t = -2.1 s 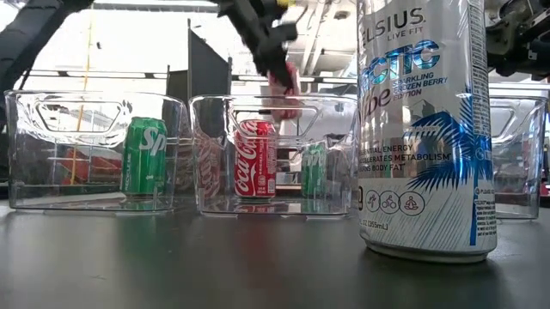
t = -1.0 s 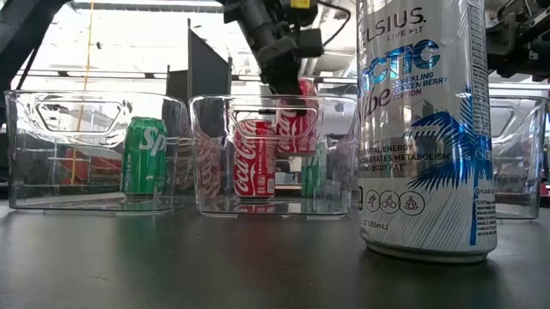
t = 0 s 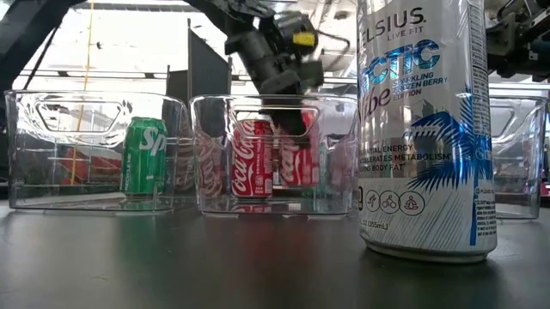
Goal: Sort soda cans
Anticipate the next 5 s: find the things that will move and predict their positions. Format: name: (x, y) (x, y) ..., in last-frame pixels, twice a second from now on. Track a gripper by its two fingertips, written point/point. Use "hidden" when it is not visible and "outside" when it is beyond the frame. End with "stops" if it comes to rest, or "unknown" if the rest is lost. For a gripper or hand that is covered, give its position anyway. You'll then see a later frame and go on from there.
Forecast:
red Coca-Cola can: (299, 149) (299, 160) stops
clear plastic bin: (274, 155) (278, 154) (290, 156) stops
clear plastic bin: (441, 157) (446, 157) (454, 158) stops
left gripper: (307, 145)/(295, 142) (308, 158)/(297, 153) (310, 155)/(298, 152) (315, 126)/(305, 127) (315, 98)/(306, 98) (317, 100)/(293, 102) (327, 118)/(285, 119) (326, 132)/(280, 131) (326, 137)/(278, 136) (326, 141)/(280, 140) (327, 150)/(284, 149)

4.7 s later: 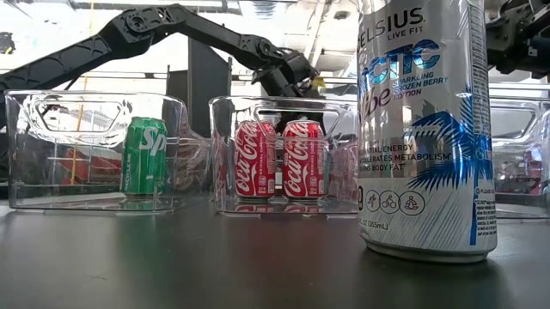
green Sprite can: hidden hidden hidden hidden hidden (304, 112) (271, 64) (230, 53) (202, 93) (193, 124) (190, 146)
silver Celsius can: (425, 130) (425, 128) (426, 126) (428, 127) (444, 132) stops
left gripper: (327, 144)/(282, 143) (326, 153)/(287, 153) (325, 159)/(294, 159) (324, 159)/(299, 159) (325, 155)/(301, 155) (321, 117)/(294, 117) (287, 50)/(257, 46) (251, 42)/(220, 32) (223, 82)/(188, 70) (217, 112)/(183, 100) (214, 132)/(181, 122)
right gripper: (425, 69)/(430, 72) (425, 69)/(430, 72) (425, 69)/(430, 72) (426, 69)/(430, 72) (428, 69)/(432, 72) (430, 70)/(435, 73) (434, 72)/(438, 75) (441, 78)/(445, 81) (447, 84)/(451, 88) stops

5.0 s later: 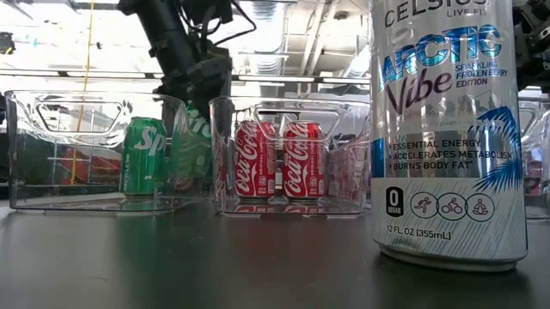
green Sprite can: (190, 146) (188, 153) (186, 159) stops
left gripper: (214, 132)/(181, 122) (215, 136)/(181, 128) (217, 138)/(181, 131) (227, 119)/(194, 118) (256, 78)/(234, 87) (278, 58)/(258, 68) (266, 81)/(262, 85) (253, 64)/(250, 70) (250, 67)/(247, 72) stops
right gripper: (447, 84)/(451, 88) (447, 84)/(451, 88) (447, 84)/(451, 88) (447, 84)/(451, 88) (446, 83)/(451, 86) (442, 77)/(450, 81) (428, 69)/(445, 72) (408, 77)/(438, 79) (399, 102)/(435, 103) (395, 118)/(432, 118) (392, 132)/(430, 132)

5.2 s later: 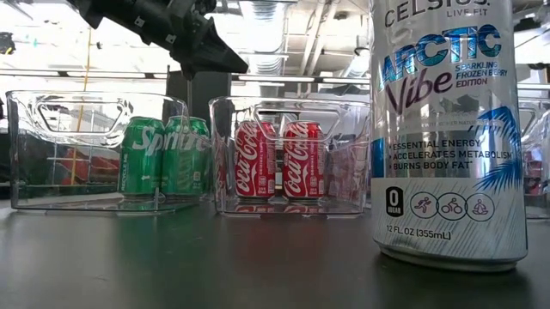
silver Celsius can: hidden hidden hidden hidden hidden (374, 77) (366, 111) (359, 137) (356, 151) stops
clear plastic bin: (454, 158) (454, 158) (454, 158) (454, 158) (454, 158) (454, 158) (452, 158) (444, 158) stops
right gripper: (391, 137)/(430, 137) (389, 145)/(424, 145) (389, 150)/(417, 150) (388, 135)/(414, 135) (381, 87)/(406, 91) (372, 54)/(396, 61) (358, 94)/(387, 99) (347, 120)/(381, 125) (341, 133)/(379, 137) (341, 107)/(382, 109) (362, 60)/(398, 60)

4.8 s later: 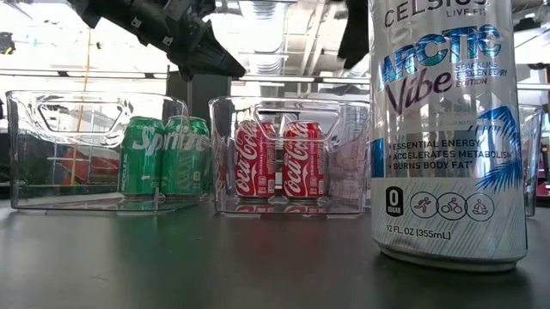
right gripper: (345, 69)/(383, 67) (387, 47)/(421, 50) (402, 73)/(437, 75) (404, 104)/(438, 105) (404, 127)/(438, 127) (404, 141)/(435, 141) (405, 149)/(431, 149) (406, 145)/(430, 145) (405, 115)/(429, 115) (401, 76)/(427, 78) (394, 72)/(422, 74)

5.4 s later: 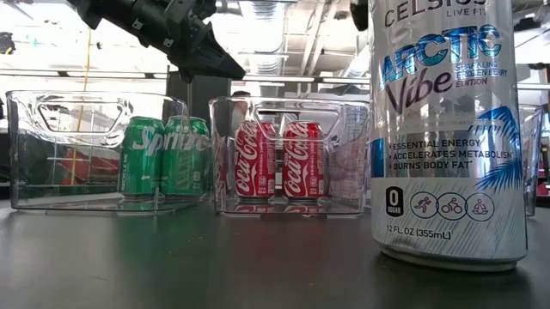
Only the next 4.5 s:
right gripper: (388, 69)/(418, 71) (386, 101)/(417, 103) (385, 126)/(416, 128) (384, 134)/(419, 136) (382, 132)/(422, 134) (381, 117)/(422, 118) (388, 92)/(424, 94) (399, 67)/(430, 70) (414, 50)/(436, 53) (430, 60)/(440, 64)

